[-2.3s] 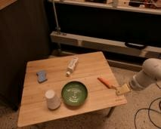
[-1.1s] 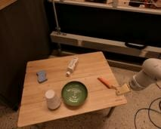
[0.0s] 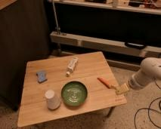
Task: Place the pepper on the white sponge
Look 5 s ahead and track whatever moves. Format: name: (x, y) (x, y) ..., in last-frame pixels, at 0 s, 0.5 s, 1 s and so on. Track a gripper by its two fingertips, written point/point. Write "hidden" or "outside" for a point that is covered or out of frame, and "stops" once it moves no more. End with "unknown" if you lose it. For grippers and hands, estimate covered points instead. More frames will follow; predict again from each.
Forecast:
robot's right gripper: (117, 92)/(132, 87) (114, 88)/(129, 82) (111, 85)/(127, 79) (108, 82)/(123, 76) (110, 83)/(122, 74) (115, 83)/(123, 72) (109, 82)/(119, 73) (107, 83)/(117, 74) (105, 83)/(115, 75) (102, 83)/(112, 75) (100, 83)/(110, 76)

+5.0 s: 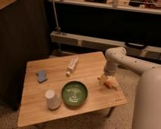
robot's right gripper: (100, 83)/(110, 76) (98, 83)/(108, 76) (97, 85)/(107, 77) (97, 87)/(108, 79) (99, 89)/(110, 81) (101, 89)/(112, 82) (102, 89)/(113, 82) (104, 88)/(111, 83) (104, 88)/(111, 83) (105, 86)/(112, 81) (109, 81)/(117, 76)

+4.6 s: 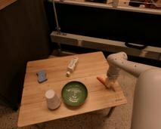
robot's right gripper: (105, 85)/(113, 80) (110, 80)/(118, 75) (109, 80)/(119, 73) (106, 80)/(117, 72) (102, 80)/(113, 73) (97, 80)/(107, 73) (93, 81)/(104, 73) (92, 83)/(103, 76) (93, 85)/(104, 78) (94, 87)/(105, 80) (94, 88)/(105, 81)

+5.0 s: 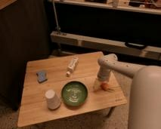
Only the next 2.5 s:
orange toy carrot: (103, 85) (103, 85) (103, 85) (101, 86) (100, 87) (100, 86)
robot's right gripper: (94, 88)/(105, 81) (94, 89)/(104, 82) (95, 89)/(103, 84) (97, 88)/(103, 84) (97, 88)/(103, 84) (101, 85)/(102, 84)

